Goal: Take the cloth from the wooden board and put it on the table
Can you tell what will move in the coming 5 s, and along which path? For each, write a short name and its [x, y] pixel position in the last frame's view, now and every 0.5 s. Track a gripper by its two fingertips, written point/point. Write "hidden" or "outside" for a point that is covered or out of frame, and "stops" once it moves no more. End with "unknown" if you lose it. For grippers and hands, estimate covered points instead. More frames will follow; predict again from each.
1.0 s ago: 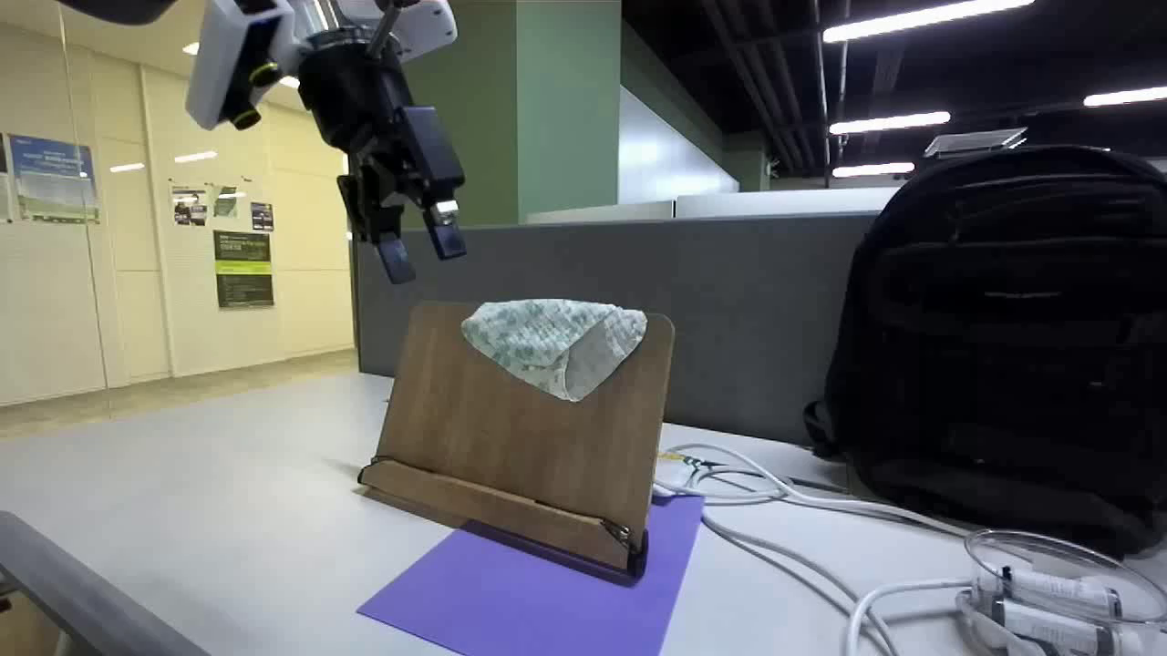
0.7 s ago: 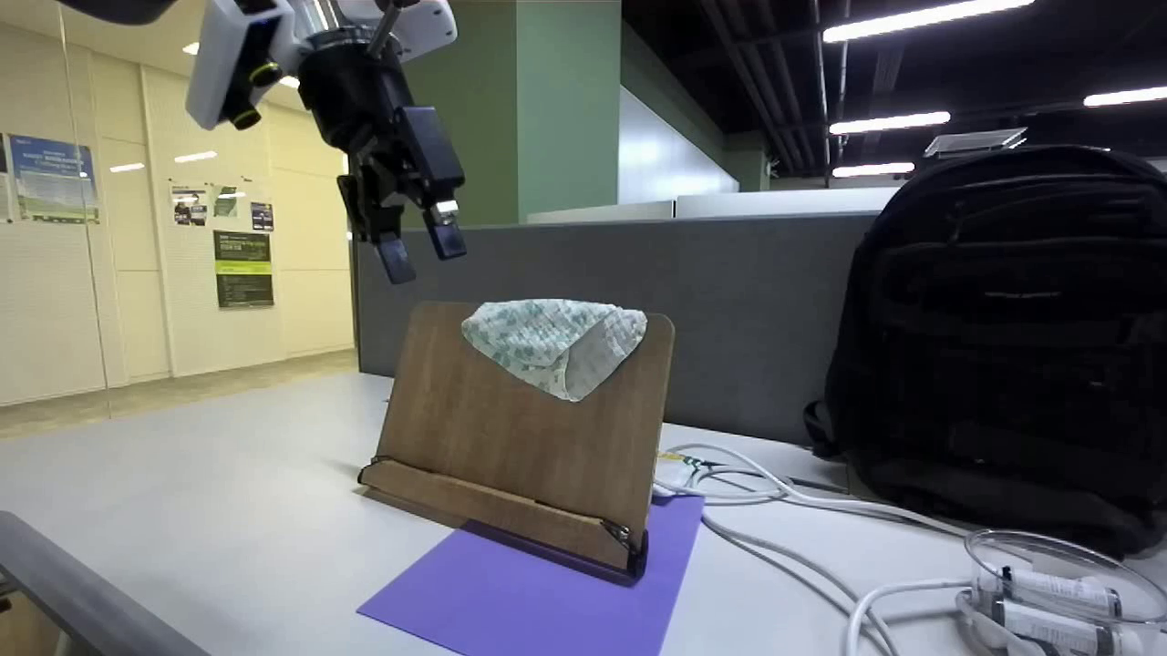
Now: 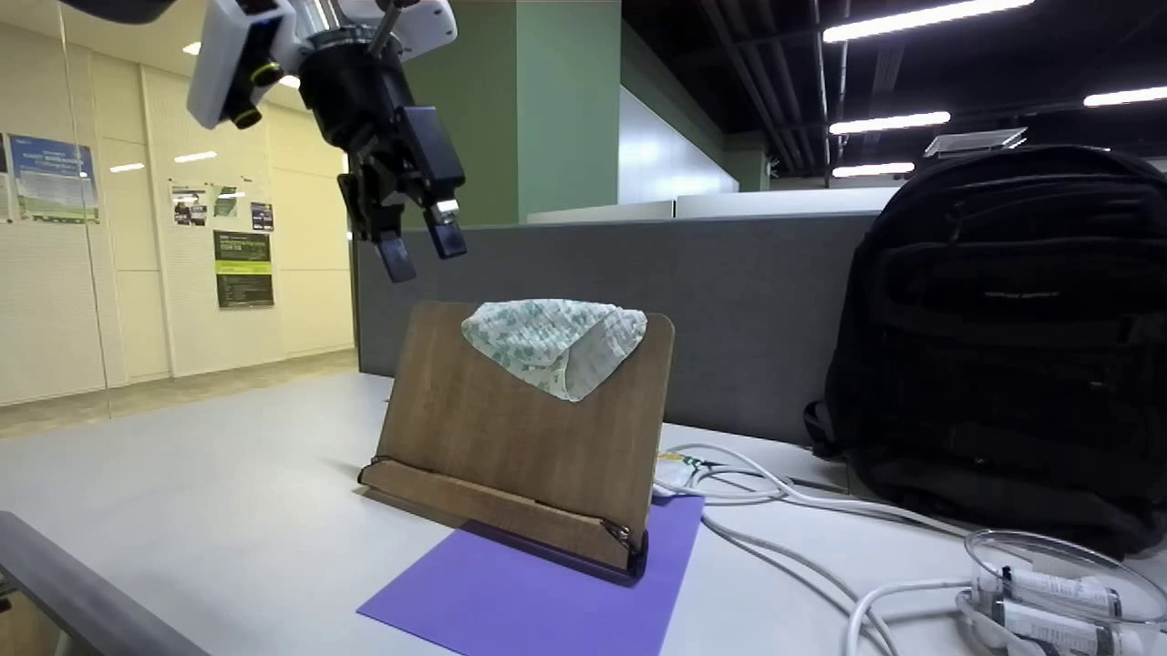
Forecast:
white cloth with green floral print: [556, 341] [556, 341] [556, 341] [556, 341] [556, 341] [557, 340] [558, 340] [560, 339] [582, 324] [611, 304] [630, 335]
gripper: [454, 254]/[406, 277] [445, 261]/[399, 266] [480, 261]/[435, 258] [490, 270]/[444, 267] [508, 290]/[455, 291] [505, 309]/[449, 309] [497, 323]/[459, 322] [492, 322]/[484, 322] [522, 267]/[521, 267] [581, 188]/[580, 188] [625, 210]/[625, 210]

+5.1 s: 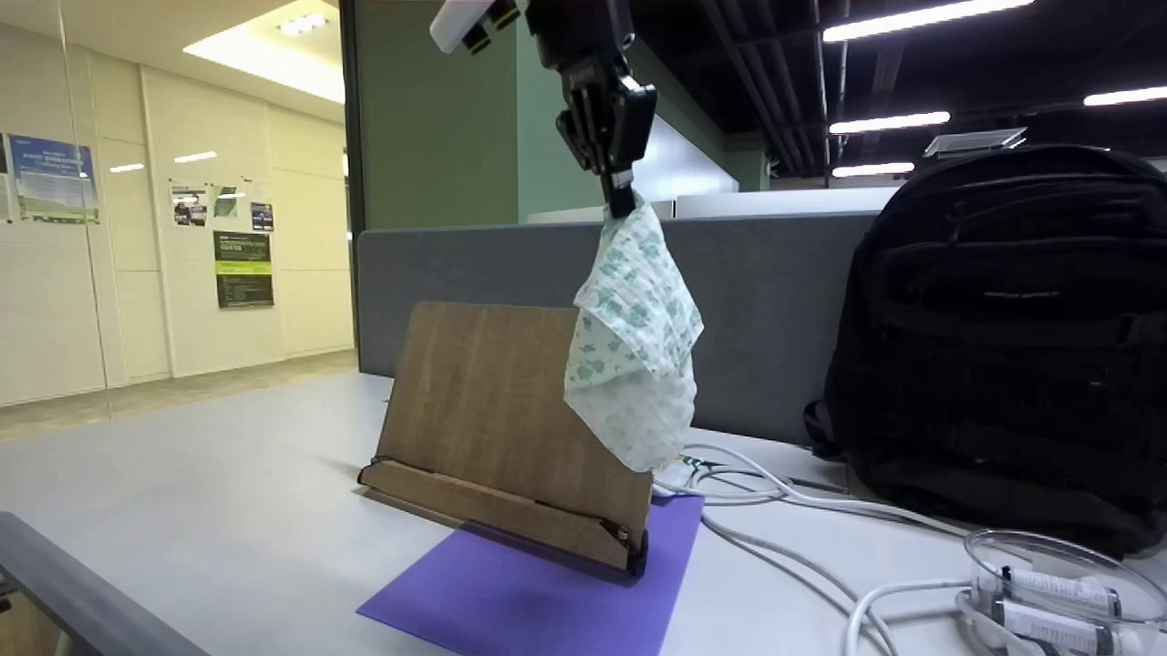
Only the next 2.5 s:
white cloth with green floral print: [633, 341] [650, 353] [749, 452] [755, 472] [759, 587] [759, 587]
gripper: [625, 212]/[624, 212] [655, 227]/[654, 227] [730, 297]/[729, 297] [744, 337]/[741, 336] [732, 328]/[707, 316] [745, 314]/[699, 299]

